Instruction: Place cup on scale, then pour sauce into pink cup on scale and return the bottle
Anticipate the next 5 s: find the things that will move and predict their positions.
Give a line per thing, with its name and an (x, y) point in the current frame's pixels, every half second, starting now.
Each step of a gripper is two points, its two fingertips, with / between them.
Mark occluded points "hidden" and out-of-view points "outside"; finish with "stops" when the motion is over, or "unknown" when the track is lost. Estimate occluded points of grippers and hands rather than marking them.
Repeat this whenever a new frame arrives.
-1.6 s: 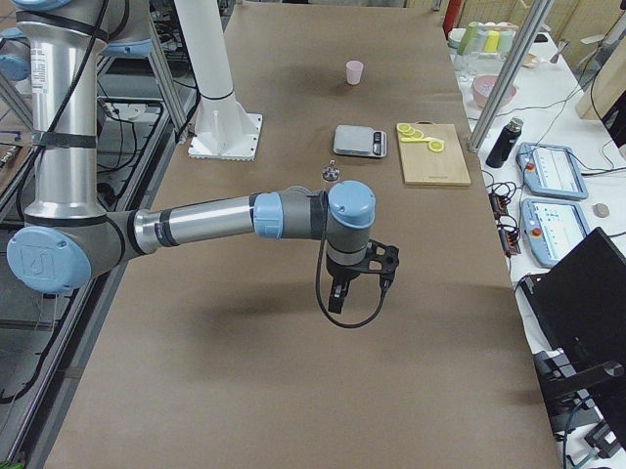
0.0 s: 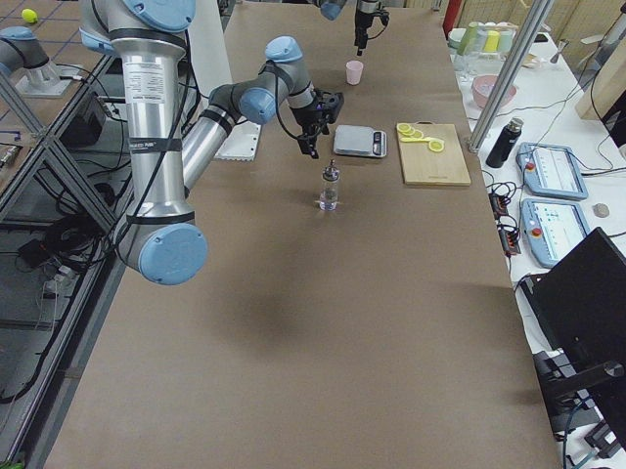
pink cup: (354, 72) (354, 72) (354, 72) (354, 72) (354, 72) (355, 72) (355, 73) (357, 80) (359, 93) (362, 109) (362, 121)
robot's left gripper: (356, 48)/(358, 58) (355, 55)/(358, 64) (356, 58)/(357, 65) (354, 61)/(355, 67) (352, 65)/(352, 70) (352, 68)/(352, 68) (354, 67)/(354, 67) (354, 72)/(355, 72) (357, 89)/(357, 90) (359, 105)/(359, 105) (354, 118)/(355, 119)
robot's right gripper: (325, 136)/(316, 158) (298, 141)/(291, 159) (293, 165)/(286, 181) (295, 181)/(289, 197) (300, 179)/(295, 195) (308, 177)/(303, 194) (312, 181)/(309, 199) (315, 181)/(315, 200) (323, 178)/(324, 196) (330, 179)/(331, 197) (335, 178)/(336, 195)

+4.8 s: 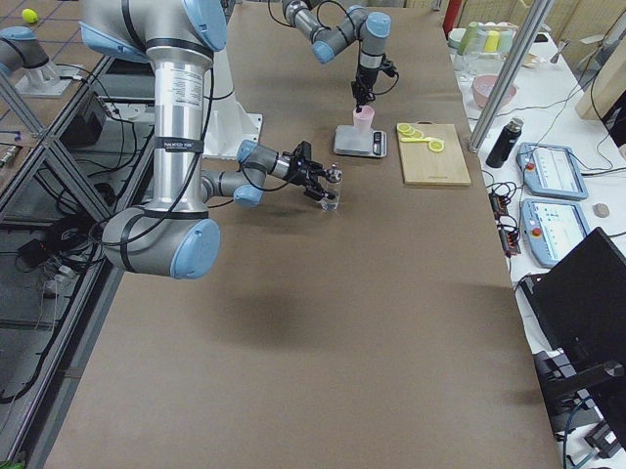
pink cup: (363, 119) (360, 125) (357, 130) (356, 132) (356, 132) (356, 132) (356, 132) (356, 132) (356, 132) (356, 132) hidden
clear glass bottle with metal spout: (332, 189) (332, 188) (332, 188) (333, 181) (335, 173) (340, 164) (357, 152) (366, 145) (366, 144) (366, 144) (361, 147)
robot's left gripper: (357, 114)/(357, 114) (351, 124)/(351, 124) (350, 126)/(352, 127) (353, 110)/(363, 122) (355, 92)/(360, 104) (360, 68)/(360, 79) (368, 44)/(366, 55) (379, 16)/(375, 27) outside/(374, 6) outside outside
robot's right gripper: (333, 179)/(334, 197) (335, 175)/(337, 193) (334, 176)/(336, 194) (334, 179)/(336, 196) (336, 175)/(338, 188) (342, 157)/(345, 168) (361, 142)/(364, 152) (374, 138)/(379, 142) (376, 139)/(383, 136) (365, 145)/(373, 137) (360, 147)/(368, 137)

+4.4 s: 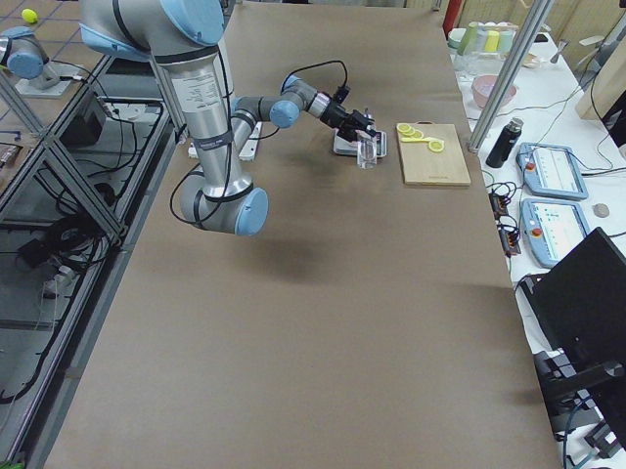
clear glass bottle with metal spout: (367, 144) (362, 146) (361, 147) (362, 145) (364, 144) (366, 142) (365, 140) (365, 139) (365, 147) (364, 170) (364, 184)
robot's right gripper: (368, 144)/(375, 137) (361, 148)/(369, 138) (360, 149)/(368, 137) (363, 150)/(371, 136) (365, 148)/(374, 134) (366, 148)/(374, 133) (364, 146)/(372, 134) (364, 139)/(371, 131) (368, 147)/(375, 145) (368, 166)/(372, 172) (370, 180)/(371, 192)

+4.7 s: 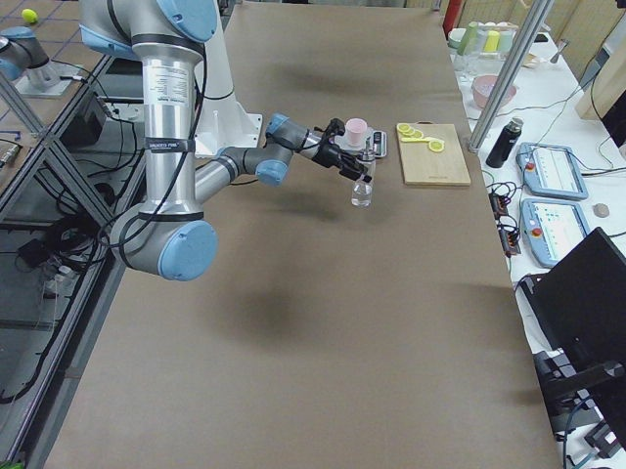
clear glass bottle with metal spout: (364, 178) (363, 186) (363, 195) (361, 202) (360, 207) (359, 208) stops
robot's right gripper: (368, 173)/(371, 181) (371, 181)/(373, 194) (369, 190)/(370, 203) (365, 196)/(367, 210) (365, 201)/(366, 214) (364, 203)/(365, 217) (364, 204)/(364, 218) (364, 203)/(364, 217) (364, 200)/(365, 214) (363, 197)/(364, 216) (360, 196)/(360, 216)

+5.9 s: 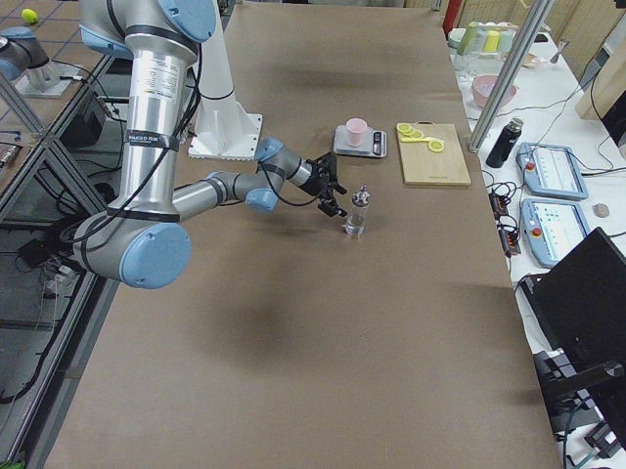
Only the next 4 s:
robot's right gripper: (346, 195)/(346, 216) (333, 183)/(333, 203) (338, 172)/(337, 194) (355, 192)/(358, 215) (384, 249)/(387, 280) (387, 270)/(379, 304) (361, 278)/(351, 310) (350, 276)/(346, 309) (340, 288)/(336, 321)

